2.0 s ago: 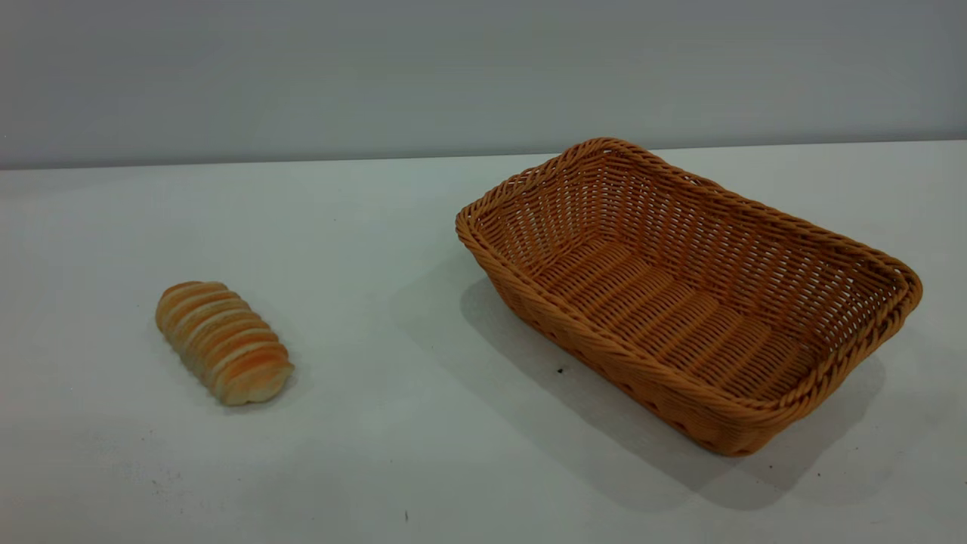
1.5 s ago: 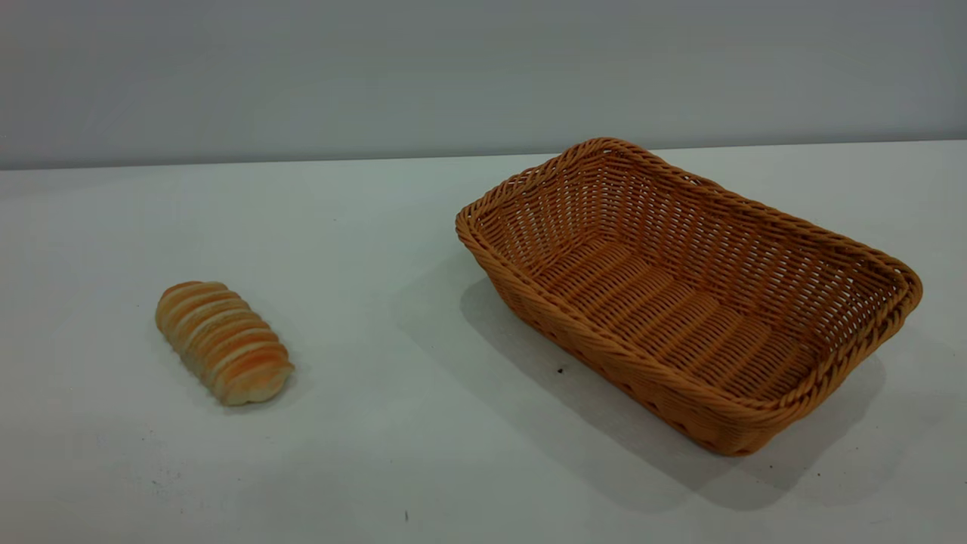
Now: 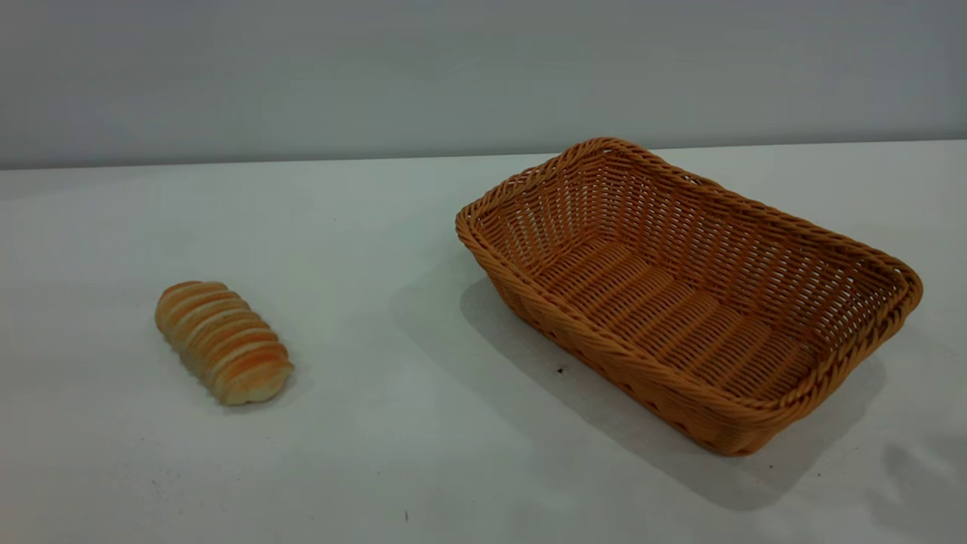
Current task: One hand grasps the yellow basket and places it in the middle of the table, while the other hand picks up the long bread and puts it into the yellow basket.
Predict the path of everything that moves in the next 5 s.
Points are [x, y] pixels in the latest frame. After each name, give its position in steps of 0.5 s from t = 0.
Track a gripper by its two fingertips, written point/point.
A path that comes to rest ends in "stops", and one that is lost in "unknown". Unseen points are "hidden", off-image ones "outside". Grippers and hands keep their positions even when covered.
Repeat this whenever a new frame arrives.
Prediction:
woven wicker basket: [684, 296] [684, 296] [683, 296] [670, 292] [565, 251] [509, 296] [512, 303] [514, 309] stops
robot's left gripper: outside outside outside outside outside outside outside outside outside [8, 289]/[67, 277] [161, 306]/[206, 302]
robot's right gripper: outside [918, 312]/outside [845, 320]/[909, 356] [794, 350]/[822, 373] [736, 287]/[746, 293] [666, 283]/[679, 287] [697, 245]/[742, 262] [870, 151]/[920, 156] outside outside outside

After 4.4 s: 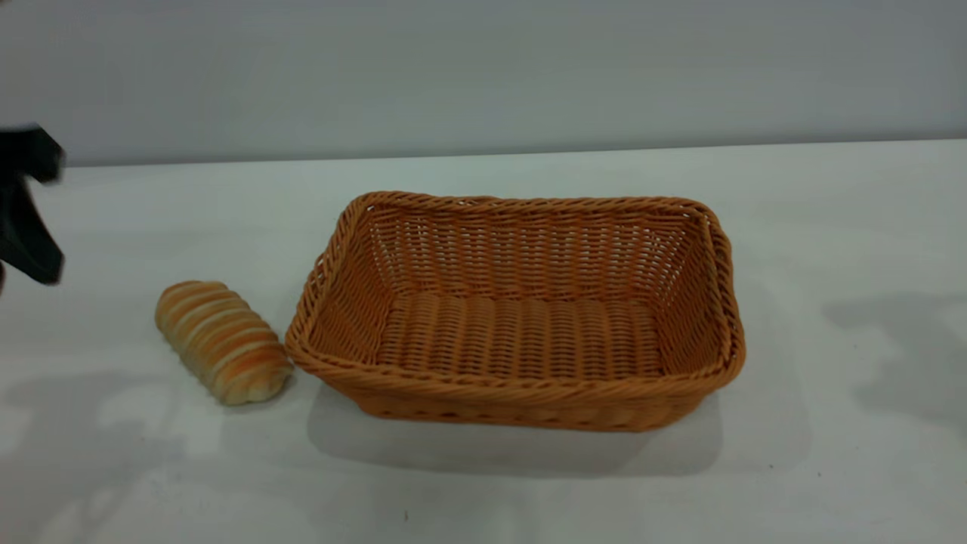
long ridged bread: [224, 342] [226, 343] [218, 329] [262, 289] [394, 254] [410, 300] stops
robot's left gripper: outside/[47, 266] [132, 302]/[180, 295] [194, 354]/[224, 354] [186, 163]/[189, 163] [385, 211]/[390, 211] [361, 250]/[413, 256] outside outside outside outside outside

